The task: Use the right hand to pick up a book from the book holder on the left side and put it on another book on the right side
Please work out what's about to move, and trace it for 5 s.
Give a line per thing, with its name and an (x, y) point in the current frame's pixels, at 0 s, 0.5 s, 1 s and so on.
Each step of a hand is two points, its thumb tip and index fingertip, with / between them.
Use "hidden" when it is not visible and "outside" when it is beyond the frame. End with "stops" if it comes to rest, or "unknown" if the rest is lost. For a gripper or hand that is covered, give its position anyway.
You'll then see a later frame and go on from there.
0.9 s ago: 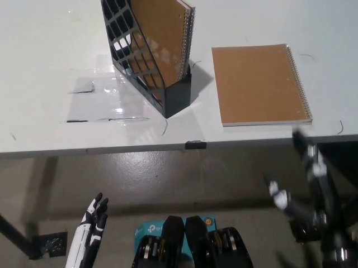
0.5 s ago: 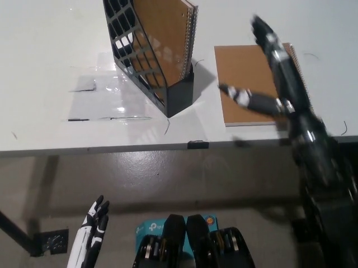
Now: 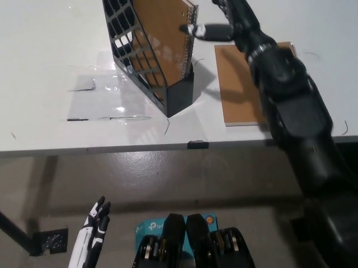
brown spiral notebook: (157, 36) (157, 36) (157, 36) (157, 34) (157, 32) (159, 28) (162, 16) (168, 3) (227, 0) (290, 0) (283, 7)
left robot hand: (108, 217)/(103, 197) (111, 218)/(106, 198) (114, 218)/(108, 197) (113, 215)/(108, 194) (111, 212)/(108, 191) (114, 213)/(108, 193) (116, 215)/(108, 195) (116, 215)/(108, 196) (117, 216)/(109, 197) (119, 219)/(108, 200) (119, 224)/(107, 203)
right robot hand: (180, 28)/(215, 0) (145, 23)/(181, 0) (149, 27)/(181, 0) (162, 21)/(184, 0) (169, 14)/(187, 0) (181, 5)/(196, 0) (194, 0)/(206, 0) outside outside outside outside

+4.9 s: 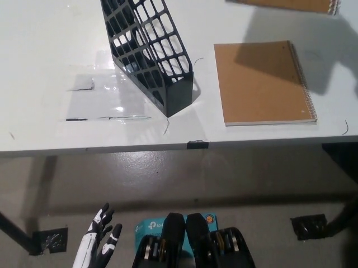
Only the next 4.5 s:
brown spiral notebook: (285, 0) (276, 34) (276, 51) (279, 59) (263, 67) (253, 74) (252, 78) stops
left robot hand: (119, 224)/(107, 203) (117, 223)/(106, 202) (116, 223)/(105, 202) (115, 222)/(105, 202) (114, 221)/(105, 201) (115, 218)/(105, 198) (113, 213)/(106, 193) (107, 202)/(108, 182) (106, 193)/(109, 173) (105, 189)/(108, 170)
right robot hand: outside (304, 0)/(310, 0) (305, 0)/(312, 0) (307, 7)/(315, 5) (304, 14)/(312, 6) (309, 9)/(314, 3) (313, 7)/(320, 0) (296, 69)/(313, 39) (282, 158)/(296, 113) (266, 199)/(278, 137)

